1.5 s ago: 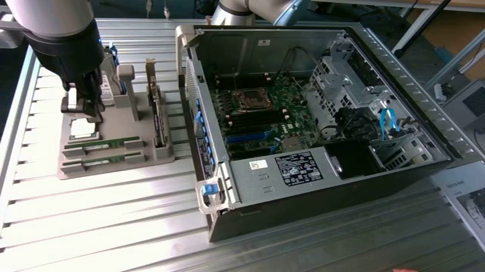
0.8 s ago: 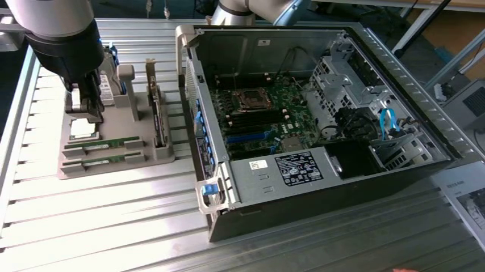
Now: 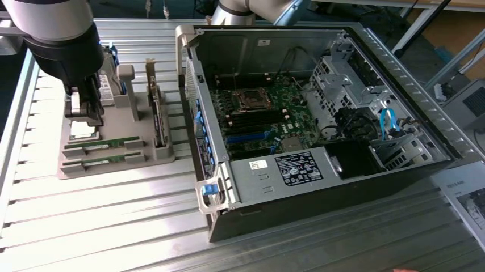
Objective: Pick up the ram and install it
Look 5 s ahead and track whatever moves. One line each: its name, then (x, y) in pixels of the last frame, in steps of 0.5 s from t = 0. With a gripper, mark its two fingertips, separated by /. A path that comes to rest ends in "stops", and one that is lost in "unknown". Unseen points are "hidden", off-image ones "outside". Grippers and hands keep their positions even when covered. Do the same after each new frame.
gripper: (74, 122)/(72, 132) (73, 127)/(72, 137) (73, 128)/(72, 139) (75, 132)/(73, 142) (77, 137)/(76, 147) (79, 141)/(78, 151) (80, 145)/(79, 155) (82, 149)/(81, 159) (82, 150)/(81, 160) stops

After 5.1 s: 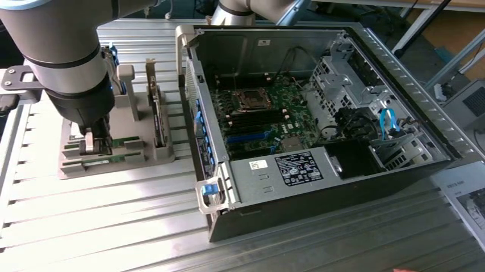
gripper: (84, 153)/(83, 163) (88, 152)/(87, 163) (88, 152)/(87, 163) (90, 155)/(89, 165) (91, 157)/(90, 167) (92, 159)/(91, 169) stops

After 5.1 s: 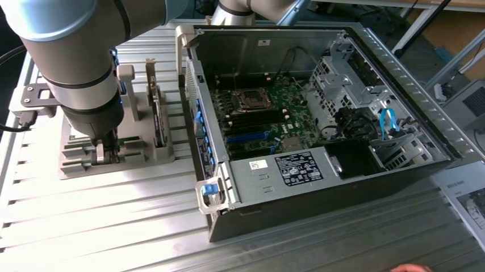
green RAM stick: (102, 160) (102, 160) (102, 160) (102, 160) (102, 160) (102, 160) (102, 160) (102, 159) (100, 155) (98, 150) (94, 143)
gripper: (92, 162)/(91, 172) (92, 162)/(91, 172) (92, 166)/(92, 167) (92, 166)/(92, 167) (92, 166)/(92, 167) (92, 166)/(92, 167) (92, 166)/(92, 167) (92, 165)/(92, 166) (90, 163)/(90, 164) (87, 156)/(87, 157) (82, 148)/(82, 149)

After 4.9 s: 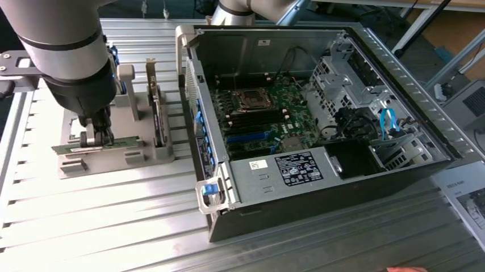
green RAM stick: (95, 145) (90, 137) (84, 129) (80, 122) (77, 116) (75, 112) (72, 108) (70, 103) (67, 99) (67, 96) (75, 95)
gripper: (83, 150)/(83, 150) (77, 140)/(77, 141) (74, 133)/(73, 134) (69, 125)/(69, 126) (66, 120)/(66, 121) (63, 113)/(62, 114) (59, 107)/(59, 108) (57, 102)/(57, 103) (54, 97)/(54, 98) (55, 97)/(54, 98) (63, 97)/(63, 98)

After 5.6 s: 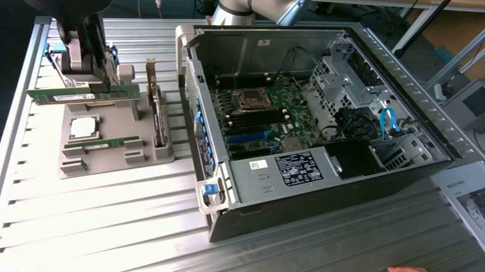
green RAM stick: (84, 94) (96, 94) (108, 93) (117, 92) (127, 92) (137, 91) (148, 91) (163, 89) (183, 88) (202, 86) (217, 85)
gripper: (76, 96)/(76, 97) (90, 95)/(90, 96) (99, 94)/(98, 95) (112, 93)/(112, 94) (119, 93)/(119, 94) (129, 92)/(129, 93) (140, 91)/(140, 92) (153, 90)/(153, 91) (175, 89)/(176, 90) (194, 88)/(194, 89) (213, 87)/(213, 87)

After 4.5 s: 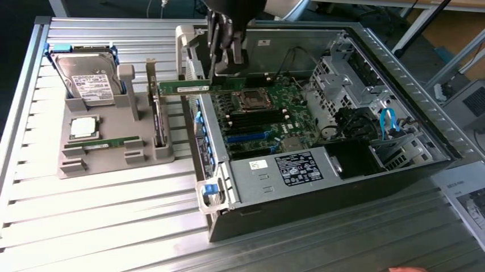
green RAM stick: (202, 86) (217, 85) (232, 84) (242, 84) (251, 83) (266, 82) (273, 82) (276, 83) (278, 83) (281, 84) (279, 88)
gripper: (194, 88)/(194, 89) (213, 87)/(213, 87) (227, 85)/(228, 86) (238, 85)/(239, 86) (249, 84)/(249, 85) (263, 83)/(263, 84) (274, 82)/(274, 83) (280, 82)/(280, 83) (280, 82)/(280, 83) (278, 86)/(279, 87) (277, 90)/(277, 91)

